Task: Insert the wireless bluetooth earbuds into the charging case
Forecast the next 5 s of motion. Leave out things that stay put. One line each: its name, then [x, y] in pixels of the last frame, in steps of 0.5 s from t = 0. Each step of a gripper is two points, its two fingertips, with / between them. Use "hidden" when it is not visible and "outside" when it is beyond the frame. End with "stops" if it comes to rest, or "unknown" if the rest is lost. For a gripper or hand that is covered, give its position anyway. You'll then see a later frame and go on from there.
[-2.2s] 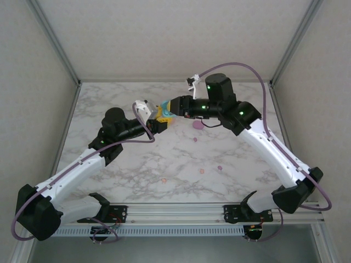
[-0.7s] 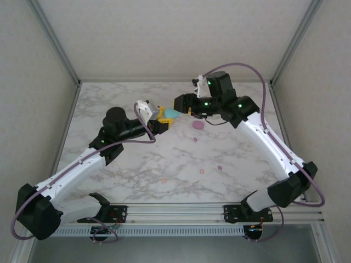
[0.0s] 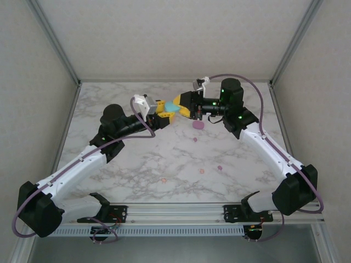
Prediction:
blue earbud case: [172, 107] [171, 106] [169, 107] [183, 104] [183, 107] [184, 111] stops
robot's left gripper: [170, 105]/[173, 112] [170, 104]/[173, 111] [166, 105]/[173, 113] [151, 103]/[164, 114] [127, 102]/[147, 109] [122, 104]/[143, 110] [123, 103]/[145, 110] stops
robot's right gripper: [173, 104]/[175, 109] [173, 105]/[174, 109] [172, 106]/[173, 109] [185, 103]/[187, 106] [183, 104]/[186, 107] [181, 108]/[184, 111] [185, 111]/[192, 115] [190, 113]/[199, 111] [197, 128]/[203, 121] [196, 129]/[201, 122] [194, 131]/[200, 124]

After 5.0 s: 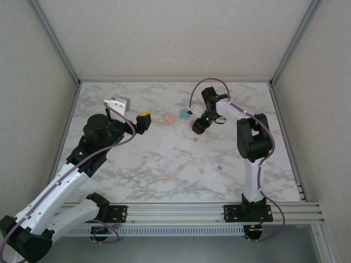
purple earbud case: [195, 124] [195, 124] [195, 124] [195, 125] [190, 114] [183, 112] [179, 113] [177, 113] [178, 110] [179, 105] [180, 100]
robot's left gripper: [125, 105]/[146, 111] [125, 105]/[146, 111] [125, 105]/[146, 111] [126, 105]/[147, 112] [134, 101]/[151, 103] [163, 102]/[174, 103] [173, 107]/[181, 108] [174, 106]/[181, 107] [177, 108]/[181, 108] [176, 105]/[179, 105] [176, 99]/[177, 98]
robot's right gripper: [194, 131]/[200, 124] [195, 128]/[201, 118] [196, 131]/[200, 121] [194, 130]/[196, 125] [187, 117]/[190, 110] [180, 120]/[184, 112] [176, 120]/[180, 112] [176, 119]/[180, 112] [177, 116]/[182, 109] [177, 120]/[184, 107] [180, 124]/[187, 109]

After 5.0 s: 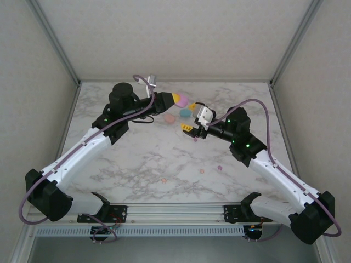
purple earbud case: [180, 100] [180, 100] [179, 100] [179, 100] [177, 103] [175, 111] [174, 113] [172, 116] [171, 114] stops
robot's left gripper: [176, 99]/[177, 98] [175, 99]/[176, 98] [175, 99]/[176, 98] [174, 98]/[176, 97] [172, 101]/[176, 99] [159, 104]/[167, 114] [165, 113]/[169, 125] [168, 115]/[170, 122] stops
robot's right gripper: [180, 124]/[187, 109] [179, 114]/[186, 102] [178, 110]/[185, 98] [177, 108]/[182, 97] [177, 109]/[181, 100] [178, 118]/[179, 111] [176, 121]/[177, 114] [175, 121]/[176, 114] [174, 120]/[175, 113] [174, 119]/[175, 112] [174, 120]/[176, 108]

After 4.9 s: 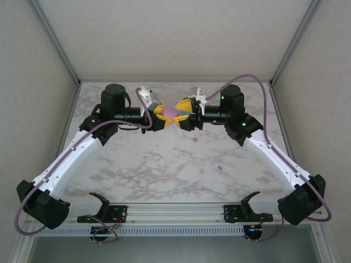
purple earbud case: [171, 113] [171, 114] [170, 109] [165, 102] [161, 101] stops
robot's left gripper: [169, 113]/[171, 120] [169, 118]/[171, 125] [168, 113]/[171, 118] [164, 106]/[168, 112] [160, 105]/[164, 110] [160, 106]/[164, 111] stops
robot's right gripper: [174, 120]/[176, 108] [175, 112]/[180, 101] [175, 105]/[183, 93] [215, 100]/[230, 104] [219, 159]/[227, 165] [214, 162]/[221, 167] [212, 165]/[220, 170] [209, 167]/[216, 171] [210, 161]/[218, 165] [210, 159]/[216, 160] [210, 163]/[215, 162]

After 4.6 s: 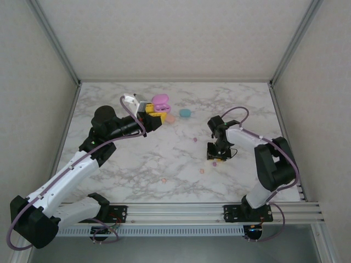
purple earbud: [214, 164] [214, 164] [215, 164] [215, 164] [215, 164] [214, 162] [212, 160] [206, 153] [193, 137] [180, 121] [177, 118]
robot's left gripper: [160, 108]/[164, 113] [160, 109]/[164, 113] [160, 109]/[164, 113] [160, 109]/[164, 113] [160, 108]/[164, 113] [160, 108]/[164, 113] [160, 109]/[164, 114] [158, 108]/[162, 113] [150, 105]/[155, 109] [154, 109]/[159, 115] [163, 114]/[166, 121]
robot's right gripper: [209, 160]/[215, 161] [210, 163]/[216, 163] [211, 163]/[216, 163] [211, 164]/[215, 163] [211, 164]/[215, 164] [211, 165]/[216, 164] [211, 164]/[215, 164] [196, 147]/[199, 148] [180, 128]/[181, 129] [179, 119]/[180, 120] [176, 114]/[177, 114]

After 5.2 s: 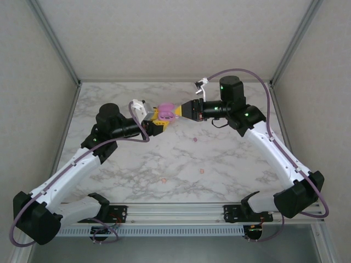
purple earbud case: [166, 112] [168, 112] [168, 111] [168, 111] [168, 110] [168, 110] [168, 110] [168, 109] [166, 108] [160, 105] [158, 104]
purple earbud: [176, 116] [174, 115] [173, 115] [172, 114] [173, 114] [173, 113] [173, 113] [172, 113] [171, 112] [164, 109] [162, 108]
robot's left gripper: [164, 114]/[168, 121] [167, 114]/[170, 121] [167, 114]/[170, 120] [167, 114]/[170, 120] [167, 113]/[170, 119] [167, 113]/[170, 119] [167, 113]/[170, 119] [167, 113]/[170, 119] [166, 111]/[169, 118] [158, 108]/[163, 114] [155, 108]/[160, 114]
robot's right gripper: [175, 113]/[176, 113] [173, 112]/[174, 112] [172, 112]/[173, 112] [171, 111]/[173, 112] [172, 110]/[175, 111] [172, 109]/[175, 110] [173, 108]/[176, 109] [173, 109]/[175, 110] [177, 108]/[181, 108] [203, 117]/[210, 119] [193, 135]/[200, 138]

